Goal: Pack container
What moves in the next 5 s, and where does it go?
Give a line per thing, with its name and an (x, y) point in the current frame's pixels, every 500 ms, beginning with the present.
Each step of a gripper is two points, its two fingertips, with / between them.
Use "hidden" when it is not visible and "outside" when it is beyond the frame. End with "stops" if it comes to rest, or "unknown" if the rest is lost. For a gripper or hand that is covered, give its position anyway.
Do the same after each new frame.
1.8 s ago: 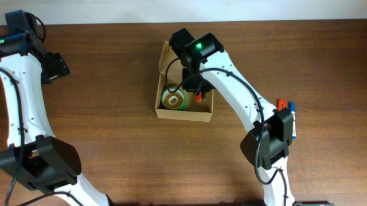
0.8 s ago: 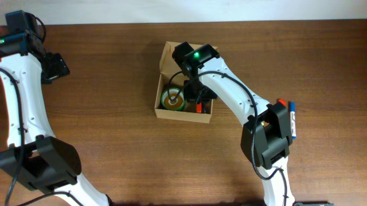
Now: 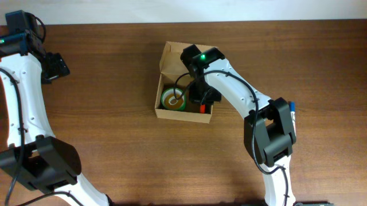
robot's right gripper: (203, 104)/(206, 104) (199, 104)/(208, 104) (199, 102)/(206, 102) (198, 105)/(208, 105) (198, 102)/(207, 102) (209, 72)/(210, 72) (269, 73)/(271, 73) (275, 117)/(291, 118) (257, 127)/(270, 126) (254, 118)/(266, 118) (254, 122)/(264, 121)

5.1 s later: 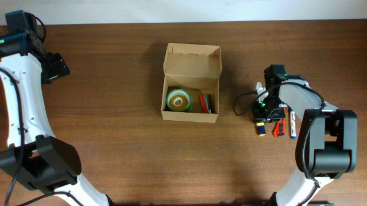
yellow highlighter: (259, 120) (248, 93) (237, 66) (203, 79) (203, 89) (207, 92) (208, 95) (210, 98) (210, 100) stops
robot's right gripper: (256, 121)/(262, 121) (258, 111)/(259, 112) (244, 53)/(246, 53) (200, 79)/(201, 79) (200, 88)/(202, 88) (206, 92)/(208, 92) (208, 99)/(210, 99) (207, 98)/(209, 98) (209, 104)/(211, 104) (205, 102)/(213, 102) (205, 72)/(213, 71)

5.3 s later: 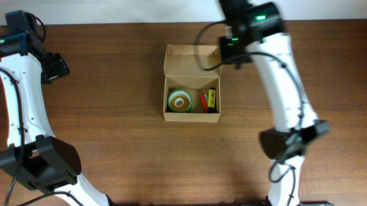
orange utility knife: hidden (280, 118) (280, 118) (280, 118) (280, 118) (280, 118) (280, 118) (278, 117) (286, 92) (239, 72) (198, 79)
robot's right gripper: (229, 58)/(238, 58) (286, 103)/(302, 107) (272, 117)/(287, 121) (277, 120)/(293, 125) (277, 119)/(293, 125) (275, 118)/(292, 122) (268, 121)/(284, 124) (275, 119)/(279, 120) (285, 94)/(286, 94) (253, 54)/(255, 54) (188, 86)/(189, 82)

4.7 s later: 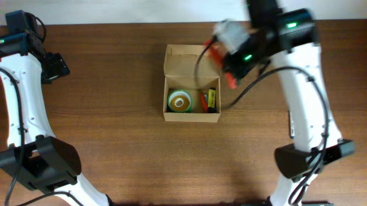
orange utility knife: (221, 64) (182, 89) (186, 100) (195, 105) (191, 112) stops
robot's right gripper: (220, 71)/(222, 69) (186, 90)/(186, 88) (191, 98)/(191, 96) (199, 105)/(200, 104) (194, 113)/(194, 111) (194, 116)/(194, 110) (193, 118)/(194, 106) (192, 116)/(194, 99) (193, 100)/(194, 97) (254, 43)/(258, 41) (296, 103)/(304, 103)

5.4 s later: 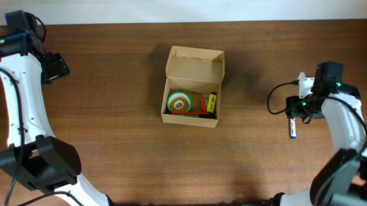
blue and white marker: (292, 120) (292, 120) (292, 120) (292, 120) (292, 120) (293, 120) (279, 108) (244, 82) (209, 55) (202, 75) (195, 94)
robot's right gripper: (287, 112)/(305, 112) (285, 121)/(300, 121) (293, 124)/(305, 124) (291, 123)/(303, 123) (290, 124)/(296, 125) (292, 125)/(294, 125) (290, 120)/(290, 120) (289, 60)/(289, 60) (208, 65)/(208, 65) (193, 94)/(193, 94) (196, 102)/(196, 102)

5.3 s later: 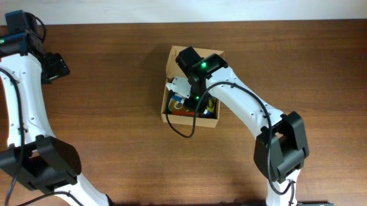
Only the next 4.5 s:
blue and white marker: (190, 105) (184, 115) (183, 116) hidden hidden hidden hidden hidden hidden hidden
robot's left gripper: (27, 88)/(59, 76) (27, 88)/(59, 76) (27, 88)/(59, 76) (27, 88)/(59, 76) (27, 88)/(59, 76) (27, 88)/(59, 76) (47, 79)/(67, 70) (93, 68)/(105, 67) (105, 70)/(117, 70) (105, 71)/(117, 70)
robot's right gripper: (194, 107)/(194, 107) (187, 119)/(187, 119) (185, 123)/(186, 121) (182, 115)/(185, 108) (184, 105)/(187, 96) (196, 65)/(198, 63) (248, 42)/(248, 42) (241, 69)/(241, 69) (227, 69)/(227, 69) (214, 64)/(214, 64)

